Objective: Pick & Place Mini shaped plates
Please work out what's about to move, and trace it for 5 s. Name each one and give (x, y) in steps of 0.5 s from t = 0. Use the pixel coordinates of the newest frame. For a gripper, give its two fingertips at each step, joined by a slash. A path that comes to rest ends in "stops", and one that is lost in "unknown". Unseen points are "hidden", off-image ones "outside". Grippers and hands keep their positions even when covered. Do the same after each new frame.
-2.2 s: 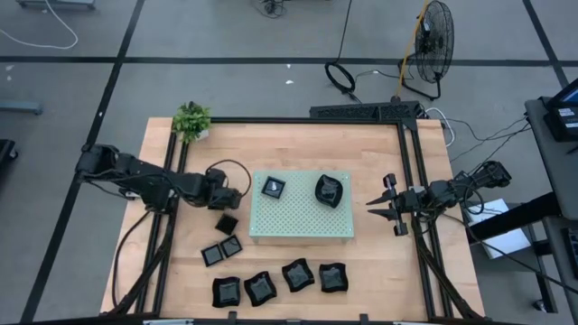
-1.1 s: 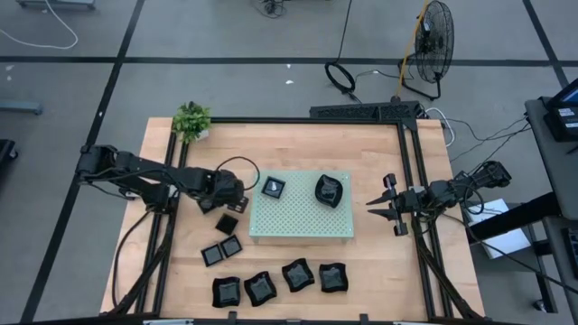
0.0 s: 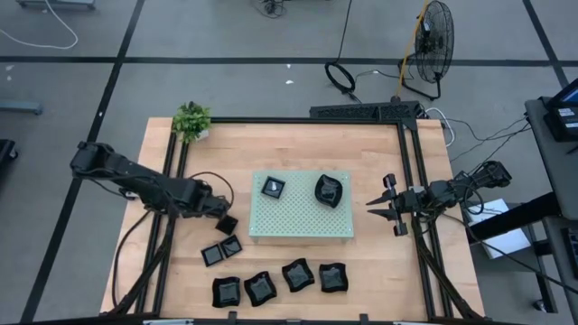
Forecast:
small black square plate: hidden hidden hidden (204, 198) (204, 195) (204, 194) (204, 194) (206, 194) (207, 193) (215, 183) (229, 167)
robot's left gripper: (194, 212)/(205, 211) (194, 207)/(205, 206) (203, 197)/(214, 198) (197, 193)/(207, 193) (202, 193)/(212, 194) (210, 195)/(220, 197) (208, 195)/(218, 196) (203, 194)/(213, 196) (206, 196)/(211, 196) (210, 195)/(211, 195) (216, 173)/(216, 174)

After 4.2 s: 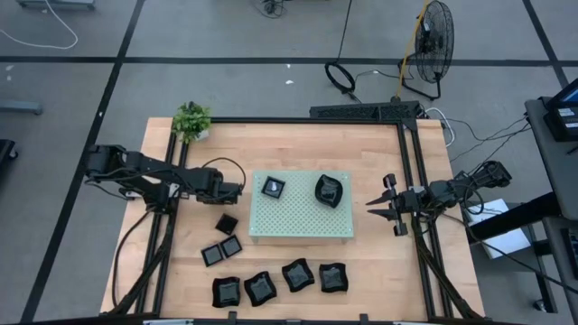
small black square plate: (207, 193) (221, 177) (235, 161) (255, 164) (264, 171) (247, 164) (224, 144) (247, 167) (265, 187) (268, 187) (271, 186)
robot's left gripper: (208, 196)/(209, 196) (216, 188)/(217, 188) (225, 162)/(225, 162) (257, 156)/(257, 156) (269, 173)/(269, 173) (254, 168)/(254, 168) (217, 139)/(217, 139) (242, 163)/(242, 163) (259, 182)/(259, 182) (263, 179)/(263, 179) (267, 180)/(267, 180)

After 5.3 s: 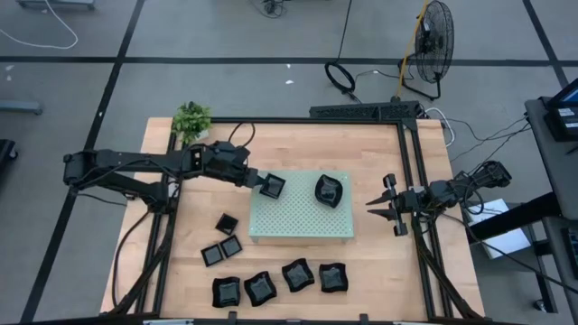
robot's left gripper: (267, 181)/(267, 181) (267, 182)/(267, 182) (267, 182)/(267, 182) (265, 181)/(267, 183) (248, 188)/(250, 191) (223, 213)/(229, 217) (213, 215)/(220, 220) (215, 219)/(220, 221) (216, 216)/(220, 219) (217, 216)/(220, 218) (223, 215)/(223, 215)

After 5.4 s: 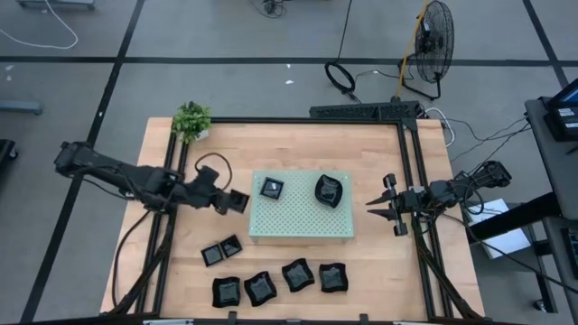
small black square plate: (238, 201) (252, 189) (261, 186) (269, 185) stops
robot's left gripper: (234, 195)/(234, 196) (245, 179)/(246, 180) (263, 177)/(264, 177) (266, 178)/(267, 178) (266, 177)/(267, 179) (253, 198)/(255, 200) (234, 217)/(236, 219) (226, 237)/(227, 240) (228, 237)/(230, 241) stops

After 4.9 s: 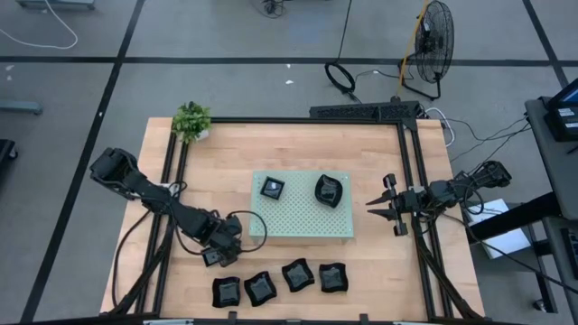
small black square plate: (231, 246) (233, 249) (231, 249) (227, 246) (224, 243) (220, 240) (219, 237) (219, 237) (219, 237) stops
robot's left gripper: (228, 240)/(230, 244) (231, 245)/(232, 249) (229, 247)/(231, 250) (230, 248)/(231, 251) (219, 233)/(221, 236) (214, 226)/(216, 229) (214, 227)/(216, 230) (215, 232)/(218, 235) (217, 232)/(217, 232) (215, 231)/(215, 231) (214, 228)/(215, 228)

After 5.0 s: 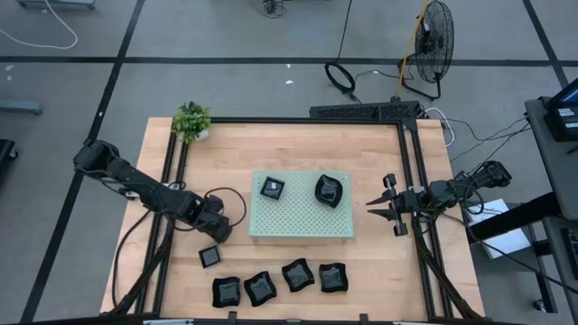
small black square plate: (219, 232) (219, 232) (218, 231) (218, 231) (219, 231) (231, 222) (249, 207) (268, 192) (276, 187) stops
robot's left gripper: (214, 228)/(215, 228) (216, 223)/(218, 226) (211, 221)/(216, 225) (211, 223)/(216, 227) (213, 227)/(213, 227) (226, 221)/(226, 221) (241, 190)/(241, 190) (263, 180)/(263, 180) (269, 182)/(270, 183) (269, 181)/(271, 183) (228, 215)/(231, 218)

